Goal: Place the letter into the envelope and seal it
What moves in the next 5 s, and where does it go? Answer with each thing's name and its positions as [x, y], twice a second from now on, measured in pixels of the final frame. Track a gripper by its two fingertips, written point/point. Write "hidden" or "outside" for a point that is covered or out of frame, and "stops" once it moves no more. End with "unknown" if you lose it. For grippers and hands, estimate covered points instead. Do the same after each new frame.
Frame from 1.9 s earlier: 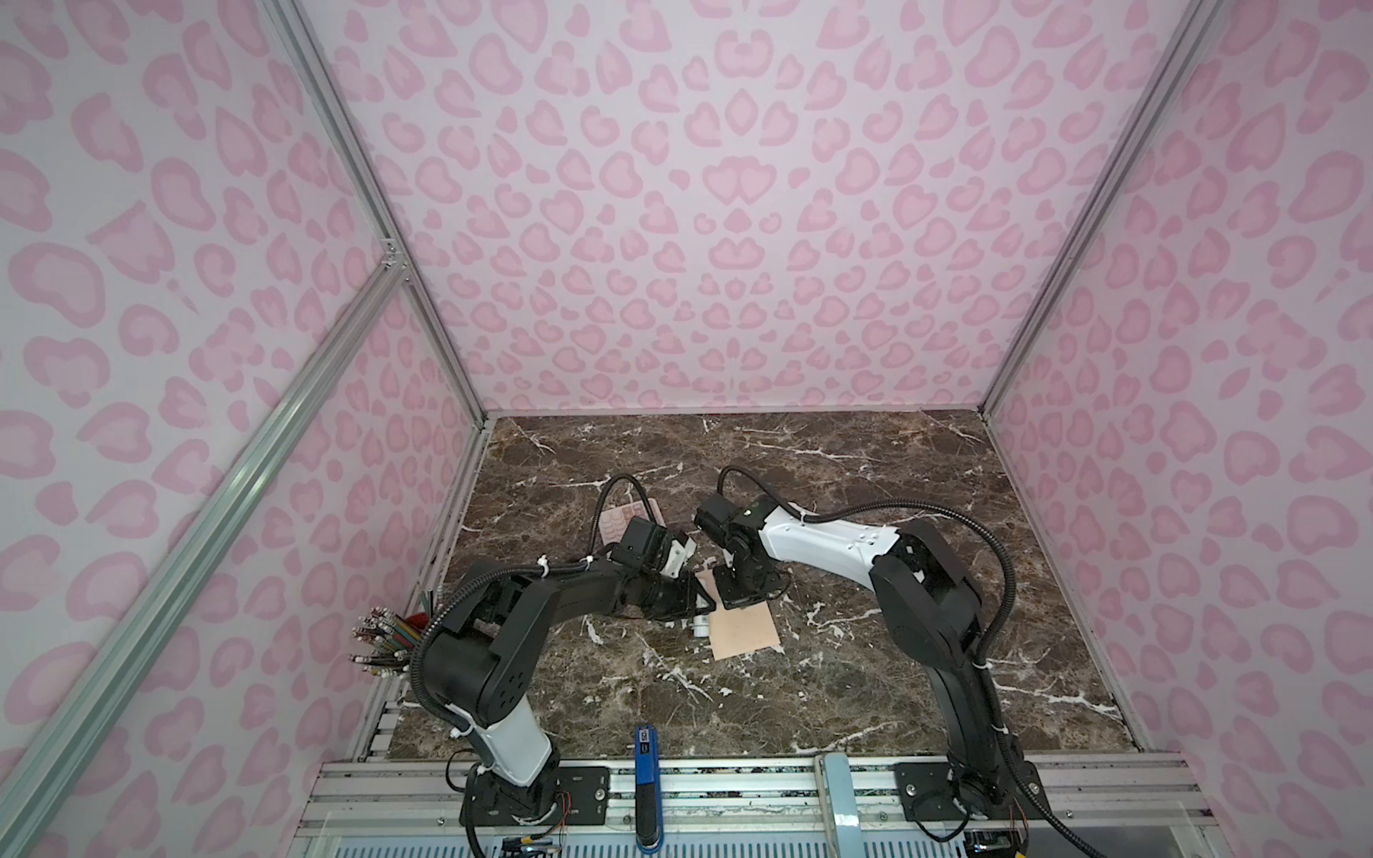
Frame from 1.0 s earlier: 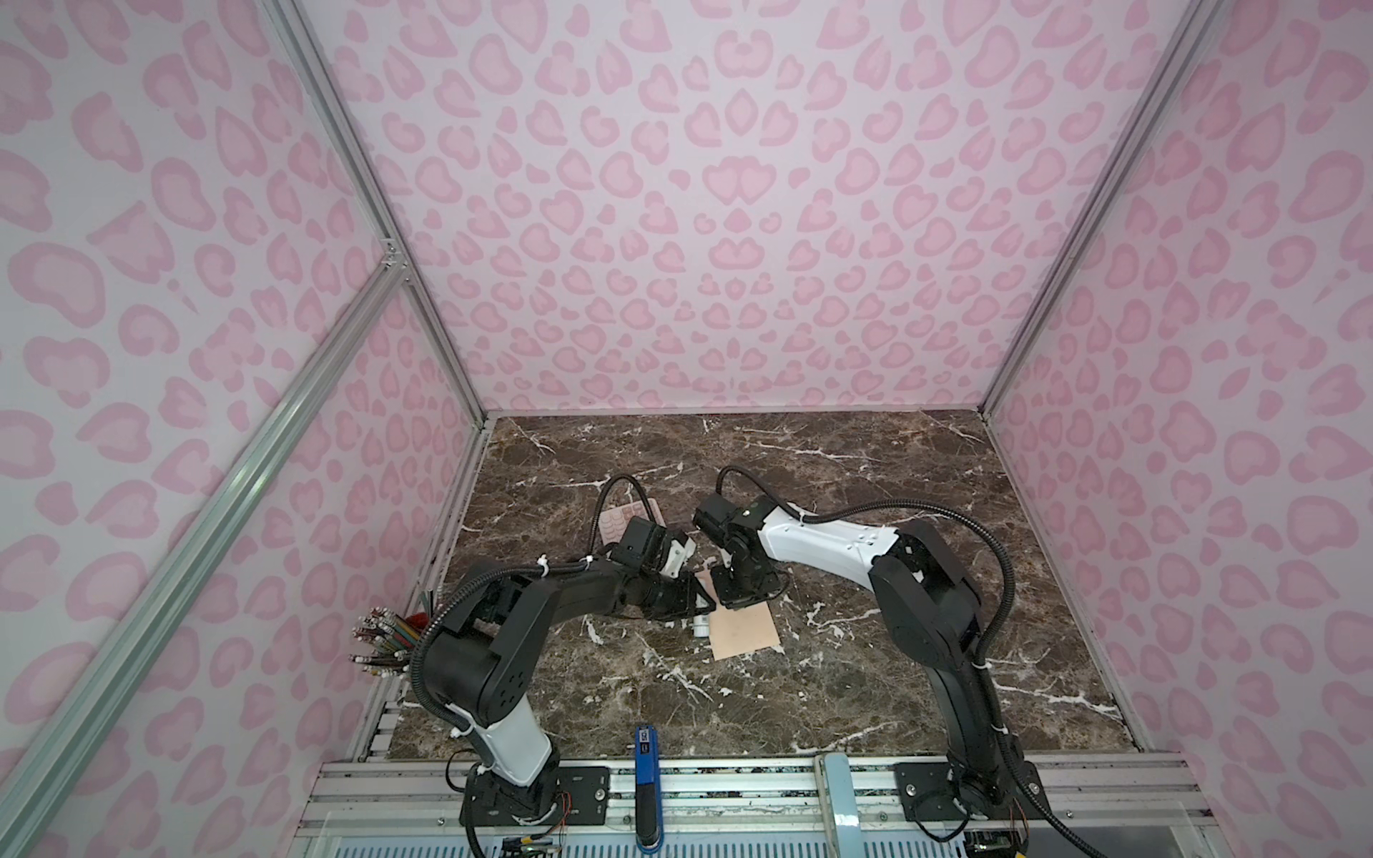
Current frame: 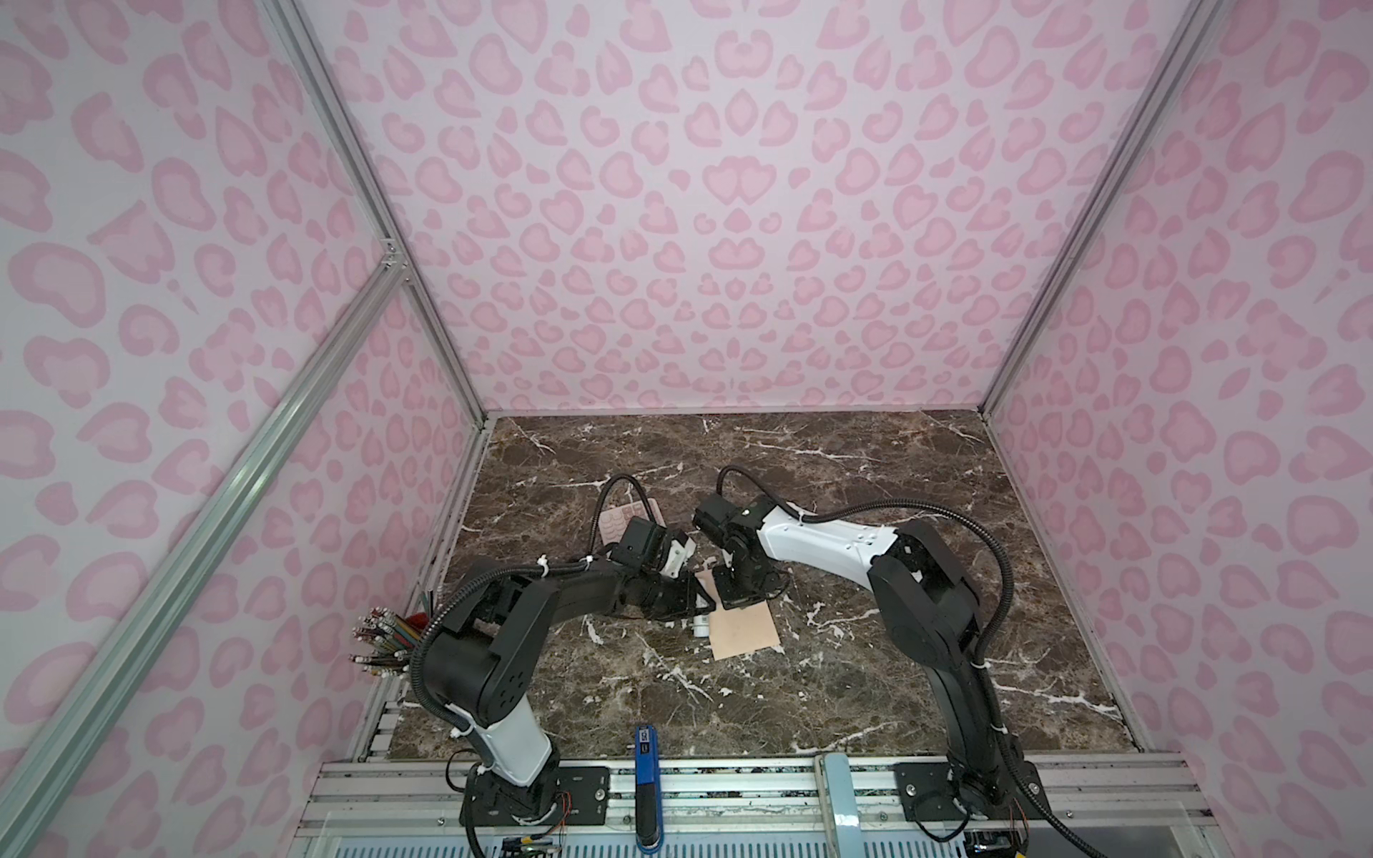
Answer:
white glue stick: [699, 613] [699, 613] [699, 613] [699, 613] [696, 608] [695, 585] [697, 568] [715, 567] [733, 567] stops
robot's left gripper: [703, 609]/[714, 607] [703, 609]/[713, 607] [702, 609]/[713, 606] [703, 609]/[714, 607] [702, 608]/[712, 606] [700, 583]/[711, 582] [690, 555]/[702, 555] [704, 550]/[714, 554] [748, 550]/[753, 559] [759, 561]/[763, 572] [760, 561]/[764, 572]
robot's right gripper: [742, 612]/[743, 612] [737, 614]/[743, 613] [734, 615]/[743, 613] [742, 612]/[743, 611] [742, 606]/[748, 605] [757, 597]/[763, 596] [772, 580]/[781, 578] [761, 603]/[769, 594] [743, 618]/[751, 593] [743, 608]/[749, 586] [742, 602]/[746, 590]

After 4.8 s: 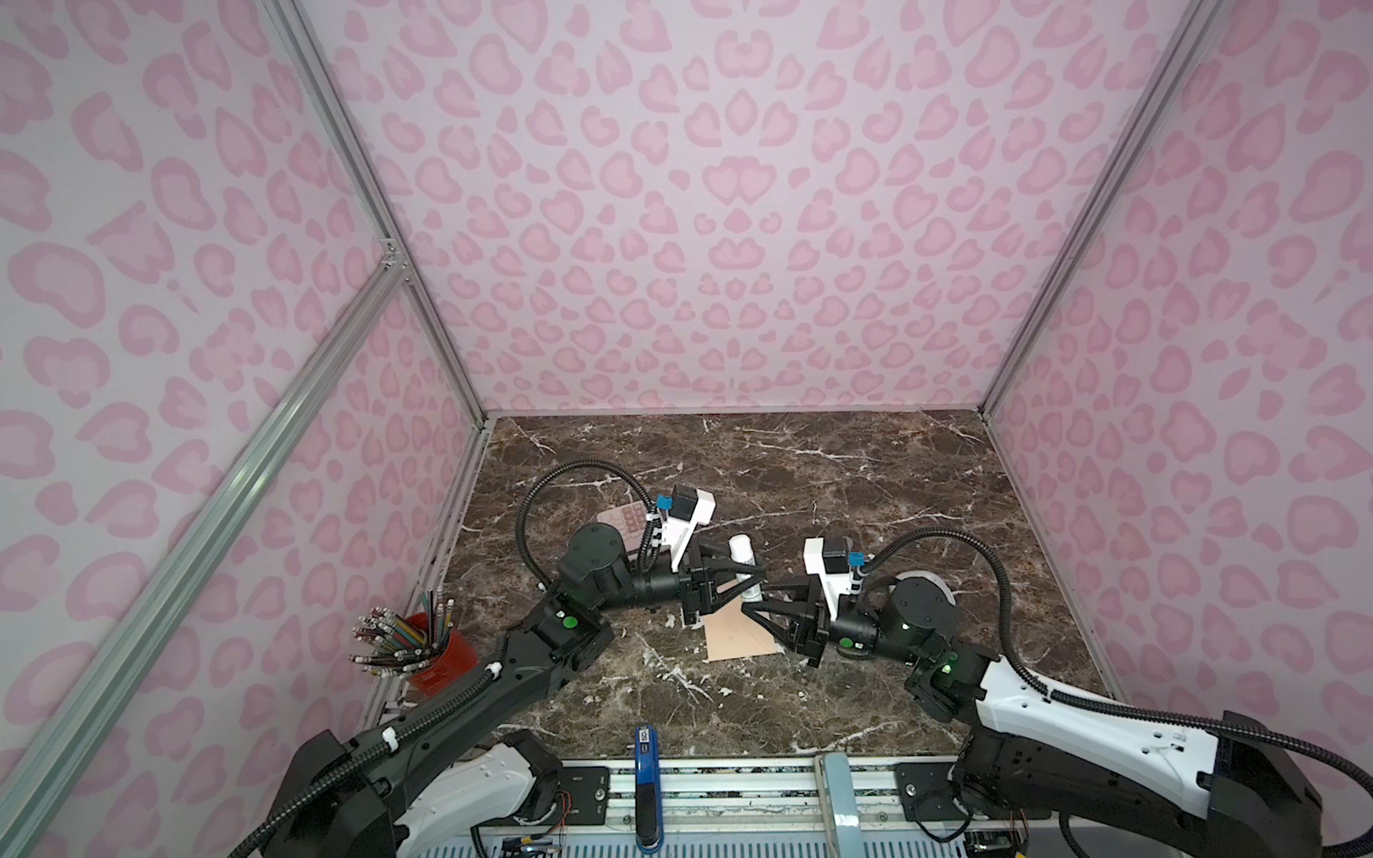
white glue stick: [744, 571] [740, 566] [735, 557] [721, 548] [702, 517] [696, 485] [717, 478] [721, 477] [722, 475] [718, 477] [712, 482]
robot's left gripper: [761, 562]/[764, 573] [756, 555]/[762, 566] [742, 542]/[752, 550] [735, 536]/[746, 541] [704, 506]/[717, 509] [703, 468]/[713, 471] [734, 468]/[738, 475] stops
robot's right gripper: [743, 604]/[747, 590] [740, 596]/[744, 585] [731, 588]/[740, 578] [726, 586]/[738, 578] [730, 583]/[756, 563] [748, 556]/[765, 538] [731, 521]/[741, 505] [724, 517]/[730, 502] [719, 511]/[724, 500] [718, 506]/[723, 500] [719, 519]/[727, 513]

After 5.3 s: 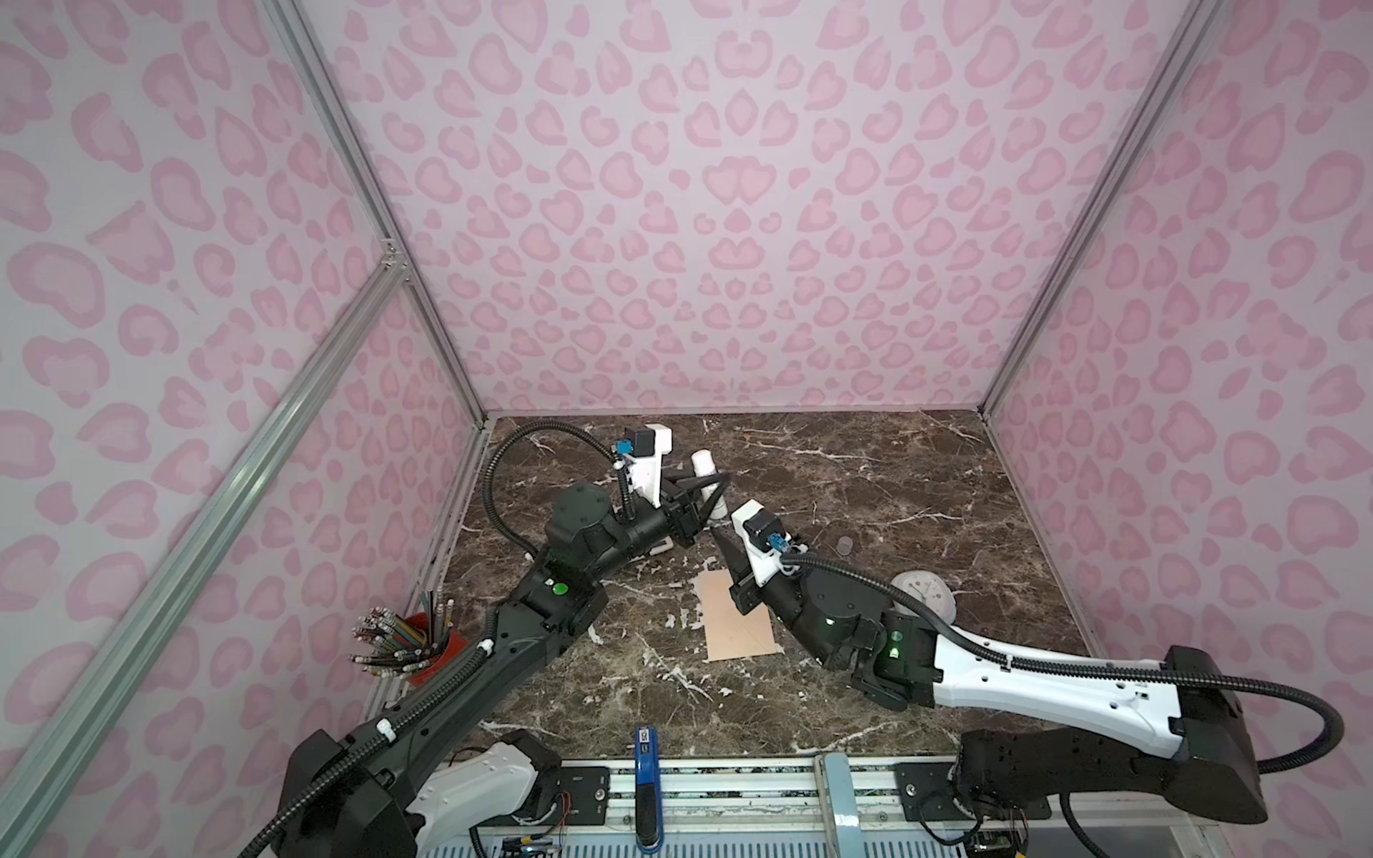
white glue stick: [710, 485] [686, 470] [717, 480] [721, 480] [721, 480] [721, 479] [719, 477] [714, 474] [693, 459] [714, 470] [718, 474]
robot's left gripper: [717, 470]/[728, 476] [695, 456]/[706, 460] [730, 470]/[735, 478] [736, 472]/[739, 480] [737, 471]/[740, 479] [737, 471]/[740, 479] [730, 462]/[737, 471] [723, 460]/[732, 466] [703, 447]/[713, 450] [730, 457]/[734, 464] [736, 466]/[738, 474]
robot's right gripper: [713, 528]/[729, 516] [751, 523]/[766, 509] [724, 518]/[736, 497] [716, 515]/[725, 495] [717, 515]/[725, 499] [719, 512]/[724, 501] [706, 504]/[714, 495] [707, 504]/[721, 496] [730, 524]/[748, 509] [739, 516]/[750, 500] [722, 513]/[728, 497]

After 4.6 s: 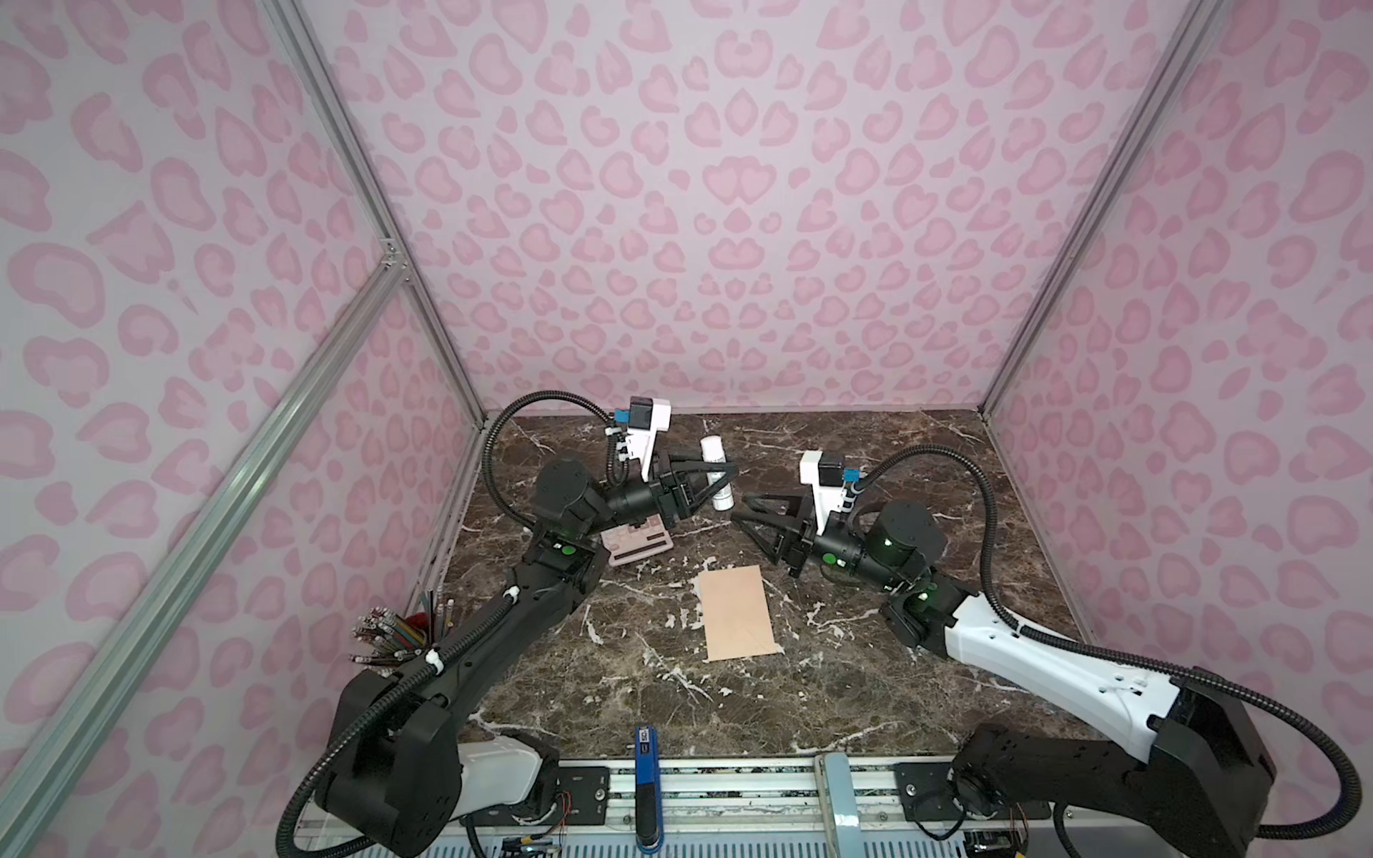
robot's left gripper: [732, 461]/[735, 468] [736, 466]/[738, 474] [738, 465]/[739, 473] [737, 467]/[740, 476] [731, 464]/[738, 473] [728, 470]/[736, 479] [712, 462]/[722, 468] [705, 455]/[715, 461] [741, 464]/[743, 472] stops
robot's right gripper: [732, 515]/[742, 497] [720, 512]/[725, 498] [717, 513]/[721, 501] [718, 511]/[722, 501] [708, 511]/[716, 502] [707, 519]/[721, 511] [686, 528]/[706, 517] [745, 532]/[764, 520] [733, 528]/[743, 511] [728, 519]/[733, 504] [721, 511]/[725, 501]

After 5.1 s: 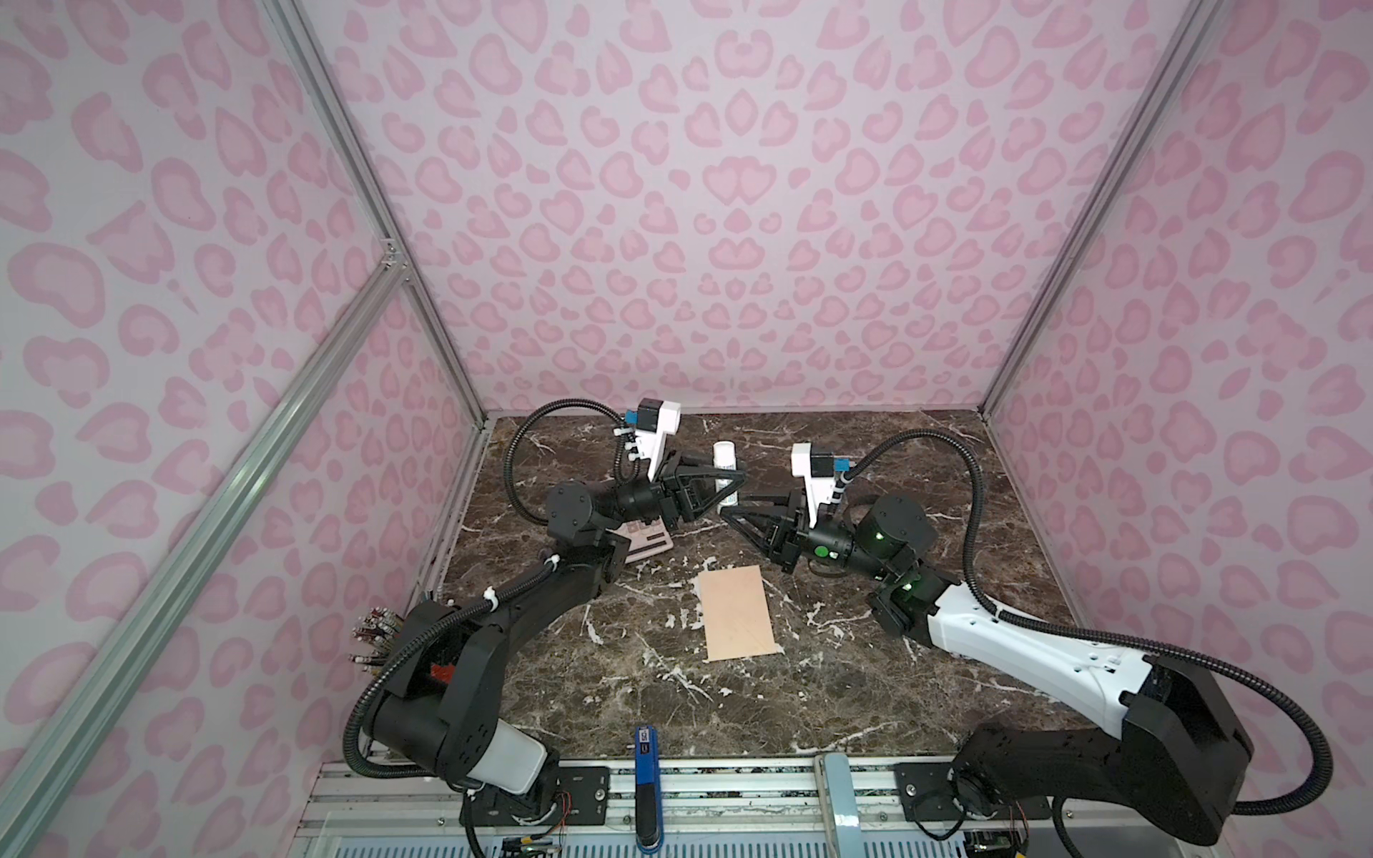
robot's right gripper: [722, 511]/[724, 502] [716, 505]/[720, 497] [711, 501]/[721, 492] [712, 499]/[725, 491] [718, 515]/[735, 498] [747, 525]/[759, 505] [737, 523]/[745, 503] [733, 517]/[738, 505] [731, 511]/[735, 501] [725, 509]/[734, 500] [719, 506]/[732, 497]

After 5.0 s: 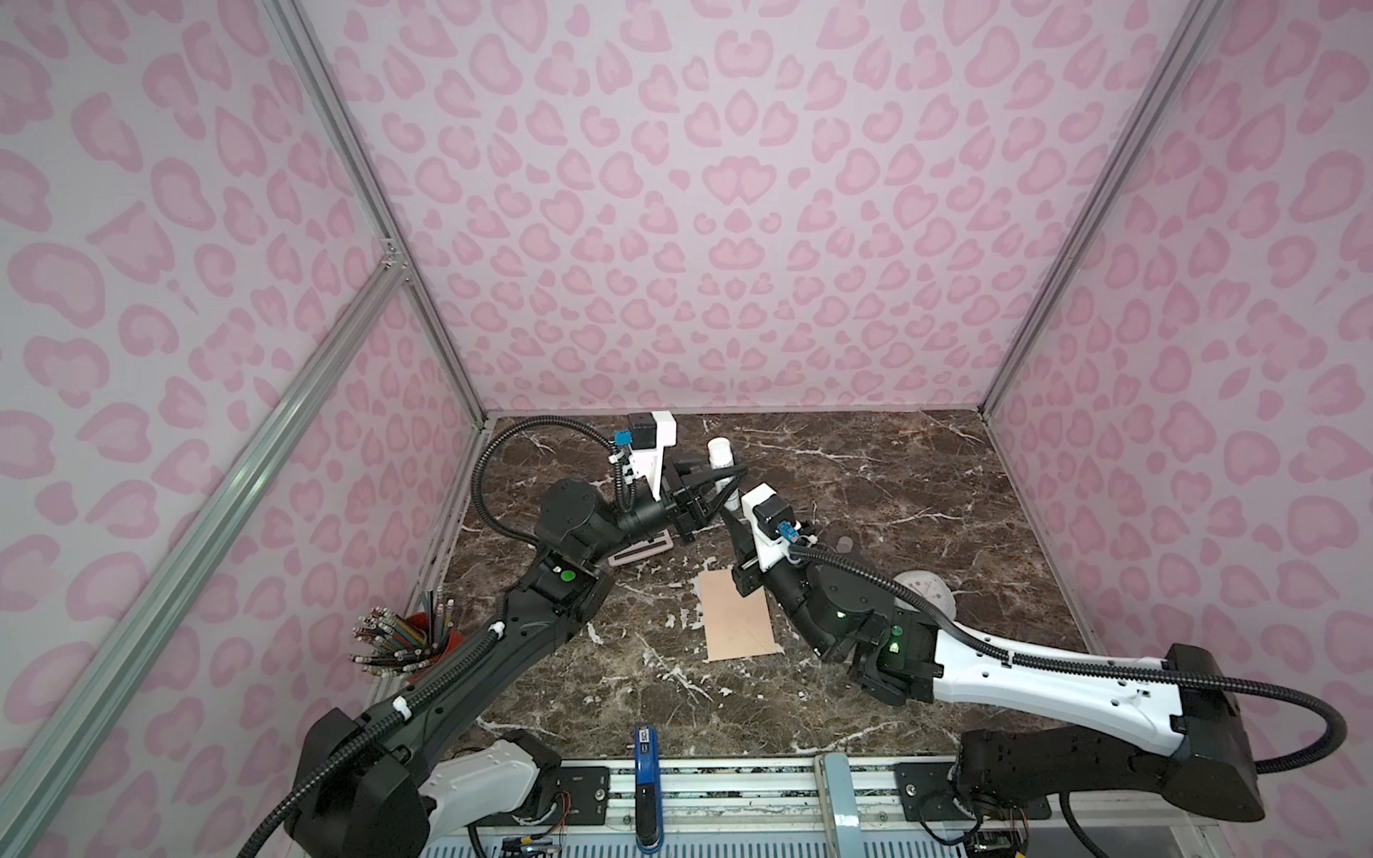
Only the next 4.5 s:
robot's left gripper: [739, 458]/[746, 469] [729, 456]/[738, 466] [736, 457]/[745, 467] [759, 473]/[762, 485] [762, 477]/[764, 488] [758, 469]/[761, 481] [752, 461]/[757, 474] [749, 457]/[754, 470] stops
robot's right gripper: [719, 506]/[732, 497] [720, 505]/[739, 492] [740, 526]/[757, 509] [744, 526]/[753, 508] [738, 521]/[742, 510] [733, 514]/[738, 504] [726, 508]/[736, 499] [720, 505]/[734, 498] [733, 509]/[754, 495] [747, 511]/[761, 496]

